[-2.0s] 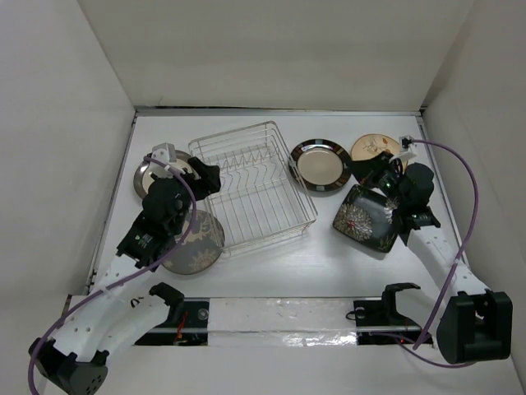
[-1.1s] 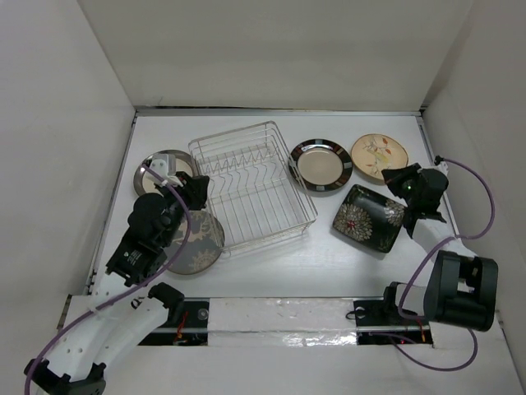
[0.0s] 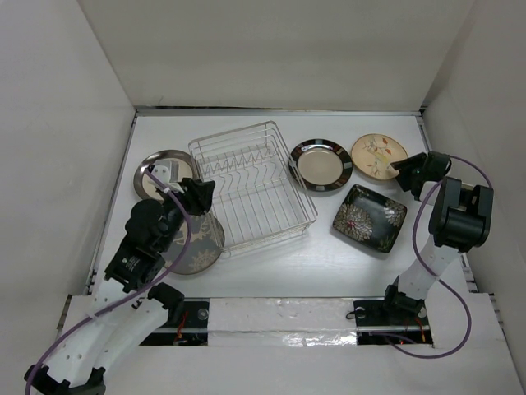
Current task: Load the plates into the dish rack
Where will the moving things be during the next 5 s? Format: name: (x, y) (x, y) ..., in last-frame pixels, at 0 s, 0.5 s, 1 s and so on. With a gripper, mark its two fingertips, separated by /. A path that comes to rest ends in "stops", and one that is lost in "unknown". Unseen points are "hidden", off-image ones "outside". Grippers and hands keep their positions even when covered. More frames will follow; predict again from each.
tan plate with bird pattern: (379, 157) (377, 153) (393, 154) (357, 105) (294, 117) (285, 132) (279, 139) (277, 144) (275, 148) stops
robot's right gripper: (392, 164)/(396, 175) (395, 170)/(395, 170) (407, 170)/(407, 170) (379, 116)/(379, 116) (320, 115)/(320, 115) (306, 124)/(306, 124) (294, 131)/(294, 131) (287, 136)/(287, 136) (278, 143)/(285, 141) (323, 124)/(323, 124) (348, 151)/(364, 155)

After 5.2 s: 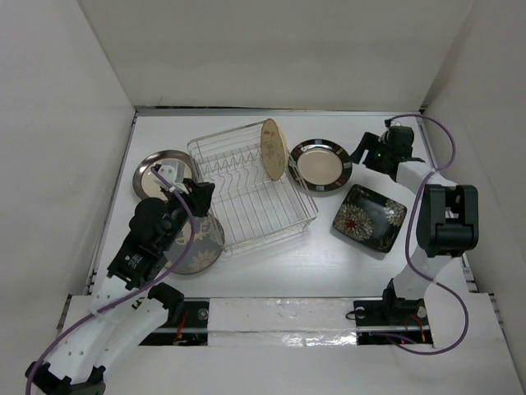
plate with dark striped rim: (321, 165) (321, 165) (327, 163) (318, 156) (292, 146) (266, 136) (269, 142) (267, 149) stops
robot's right gripper: (349, 158)/(365, 164) (341, 166)/(350, 171) (341, 165)/(341, 165) (375, 136)/(375, 136) (314, 95)/(314, 95) (280, 122)/(280, 122) (282, 124)/(282, 124) (274, 142)/(274, 142) (268, 142)/(284, 140) (299, 139)/(299, 139) (377, 184)/(377, 184)

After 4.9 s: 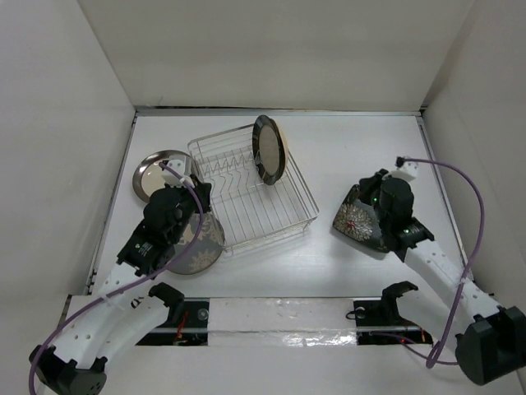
black square floral plate: (370, 218) (370, 218) (370, 218) (376, 209) (374, 183) (322, 119) (260, 122) (257, 132) (254, 141) (257, 151) (259, 154)
robot's right gripper: (362, 179)/(362, 179) (410, 208)/(420, 223) (387, 215)/(396, 229) (391, 218)/(391, 218) (405, 197)/(405, 197) (347, 101)/(347, 101) (286, 107)/(286, 107) (278, 111)/(278, 111) (269, 119)/(269, 119) (263, 129)/(263, 129) (262, 134)/(262, 134)

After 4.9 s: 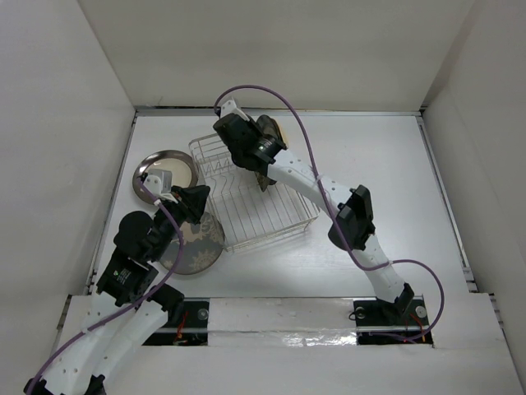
cream plate with metallic rim: (165, 177) (165, 177) (165, 177) (165, 177) (165, 177) (165, 177) (166, 175) (156, 172) (147, 156) (170, 148) (202, 154)
robot's left gripper: (206, 185)/(209, 186) (207, 184)/(211, 184) (201, 181)/(204, 181) (169, 180)/(171, 178) (141, 202)/(151, 185) (150, 206)/(155, 191) (150, 194)/(152, 191) (137, 187)/(138, 184) (123, 176)/(124, 173) (140, 157)/(141, 155) (174, 168)/(175, 167)
robot's right gripper: (262, 134)/(262, 134) (254, 141)/(265, 134) (259, 146)/(265, 143) (296, 193)/(296, 193) (301, 192)/(301, 192) (299, 193)/(301, 193) (307, 188)/(309, 187) (308, 187)/(311, 186) (293, 194)/(308, 187) (263, 181)/(282, 172) (233, 156)/(255, 149)

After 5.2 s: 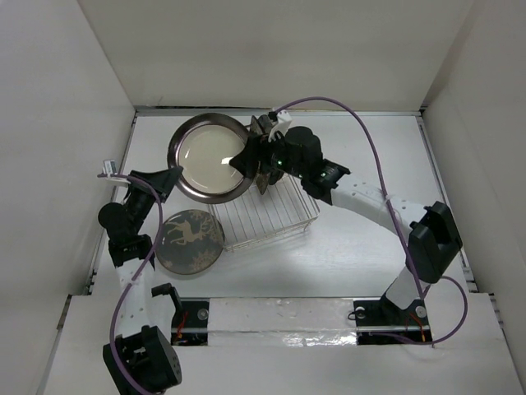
cream plate with metallic rim: (212, 158) (226, 154) (244, 146) (241, 131) (242, 139) (245, 147) (248, 153) (248, 154) stops
gray reindeer plate: (190, 242) (190, 242) (190, 242) (190, 242) (190, 242) (190, 242) (190, 242) (190, 242) (190, 242) (187, 242) (178, 244)
robot's left gripper: (179, 166)/(180, 165) (183, 172)/(187, 168) (176, 169)/(190, 162) (188, 172)/(197, 168) (190, 173)/(198, 170) (189, 174)/(196, 170) (185, 176)/(191, 171) (180, 181)/(188, 173) (166, 182)/(174, 175) (162, 216)/(164, 214) (164, 215)/(169, 211)
robot's right gripper: (231, 160)/(250, 154) (233, 163)/(235, 162) (260, 146)/(263, 145) (257, 125)/(260, 124) (259, 135)/(263, 133) (259, 140)/(262, 139) (258, 147)/(262, 146) (250, 156)/(266, 152) (247, 170)/(247, 170) (270, 209)/(270, 209) (280, 205)/(280, 205)

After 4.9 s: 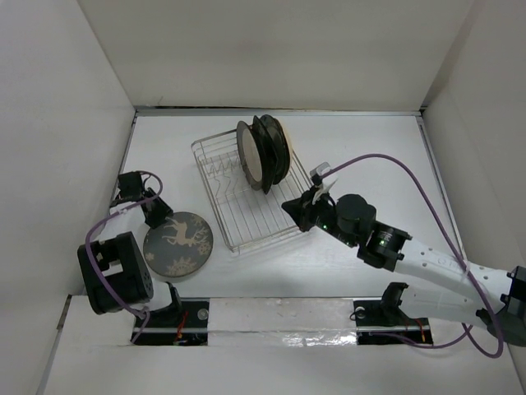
gray reindeer plate: (178, 244) (178, 244) (178, 244) (180, 240) (184, 222) (179, 204) (178, 200) (178, 200) (178, 198) (175, 197) (170, 198)
robot's left gripper: (165, 219)/(171, 214) (178, 200)/(179, 199) (186, 221)/(187, 219) (189, 225)/(191, 224) (174, 197)/(175, 195) (153, 182)/(154, 181) (158, 202)/(168, 185) (174, 243)/(180, 220) (175, 228)/(177, 211) (175, 219)/(175, 216) (156, 218)/(157, 216)
robot's right gripper: (281, 204)/(281, 204) (280, 205)/(280, 205) (287, 196)/(287, 196) (289, 195)/(289, 195) (289, 197)/(289, 197) (290, 196)/(290, 196) (290, 198)/(290, 198) (291, 197)/(291, 197) (291, 197)/(291, 197) (293, 196)/(293, 196) (287, 200)/(296, 195)

